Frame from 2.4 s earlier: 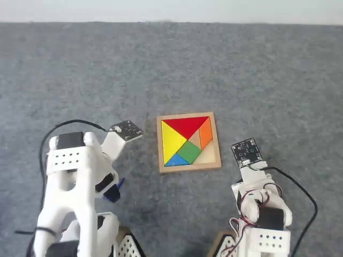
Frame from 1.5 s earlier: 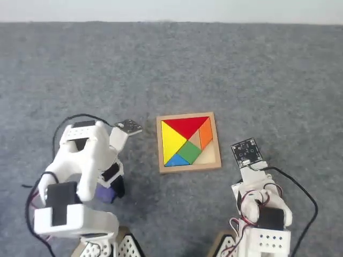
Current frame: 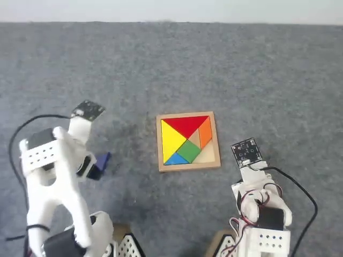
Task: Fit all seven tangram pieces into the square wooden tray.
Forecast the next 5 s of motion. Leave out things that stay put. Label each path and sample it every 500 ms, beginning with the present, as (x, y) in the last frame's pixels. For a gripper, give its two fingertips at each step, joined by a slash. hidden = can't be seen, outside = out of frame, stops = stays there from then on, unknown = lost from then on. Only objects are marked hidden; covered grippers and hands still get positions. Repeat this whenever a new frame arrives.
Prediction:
purple triangle piece: (99, 163) (99, 163) (99, 162) (97, 160) (91, 151) (90, 147) (90, 145) (101, 137) (108, 137) stops
left gripper: (98, 177)/(83, 169) (101, 175)/(85, 167) (104, 172)/(87, 164) (103, 167)/(87, 158) (97, 153)/(83, 146) (96, 149)/(82, 142) (95, 151)/(81, 142) (101, 148)/(89, 137) (106, 142)/(93, 132) (114, 141)/(100, 132) (116, 141)/(102, 132)

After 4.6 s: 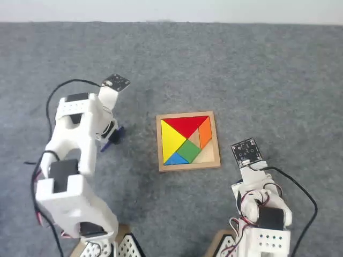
purple triangle piece: (109, 137) (110, 135) (111, 136) (111, 139) (145, 143) (180, 152) (190, 149) (191, 146) (190, 145) (189, 144) (189, 140)
left gripper: (116, 141)/(102, 132) (116, 141)/(102, 132) (116, 141)/(103, 132) (118, 142)/(106, 134) (152, 146)/(141, 138) (187, 156)/(176, 147) (197, 154)/(185, 144) (198, 151)/(186, 142) (192, 151)/(188, 139) (185, 150)/(190, 137) (184, 146)/(191, 133)

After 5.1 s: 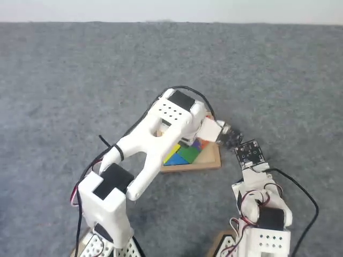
purple triangle piece: (189, 140) (187, 135) (181, 137) (175, 139) (174, 140) (174, 140) (180, 142) (187, 145) (195, 148) (198, 152) (199, 153)
left gripper: (184, 145)/(191, 132) (182, 141)/(188, 128) (176, 141)/(182, 129) (171, 141)/(177, 128) (155, 110)/(146, 103) (152, 138)/(143, 133) (161, 146)/(154, 142) (171, 146)/(165, 141) (182, 145)/(176, 141) (189, 148)/(183, 144) (187, 149)/(181, 146)

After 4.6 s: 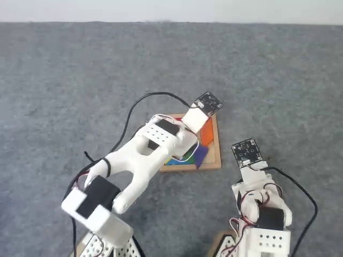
left gripper: (190, 148)/(185, 145) (186, 150)/(180, 146) (181, 151)/(176, 147) (187, 152)/(181, 148) (195, 153)/(189, 149) (191, 158)/(186, 154) (190, 166)/(184, 162) (186, 166)/(181, 162) (190, 168)/(184, 164) (193, 168)/(188, 164) (195, 165)/(189, 161)

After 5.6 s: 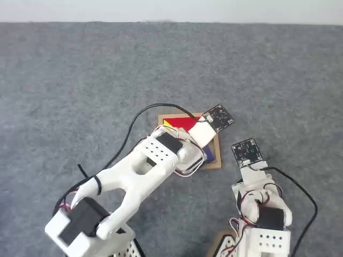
purple triangle piece: (204, 155) (205, 154) (207, 151) (208, 149) (208, 148) (207, 146) (208, 148) stops
left gripper: (193, 161)/(188, 157) (196, 164)/(190, 160) (198, 158)/(192, 155) (200, 153)/(195, 149) (200, 151)/(194, 147) (196, 146)/(191, 142) (195, 144)/(190, 140) (192, 144)/(186, 140) (170, 129)/(164, 127) (148, 114)/(142, 113) (125, 110)/(119, 110)

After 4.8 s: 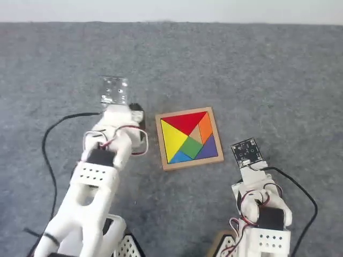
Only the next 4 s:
left gripper: (136, 105)/(130, 105) (124, 112)/(118, 112) (123, 113)/(117, 113) (123, 121)/(117, 121) (122, 134)/(117, 134) (122, 147)/(116, 147) (122, 158)/(116, 158) (123, 163)/(117, 163) (123, 163)/(117, 163)

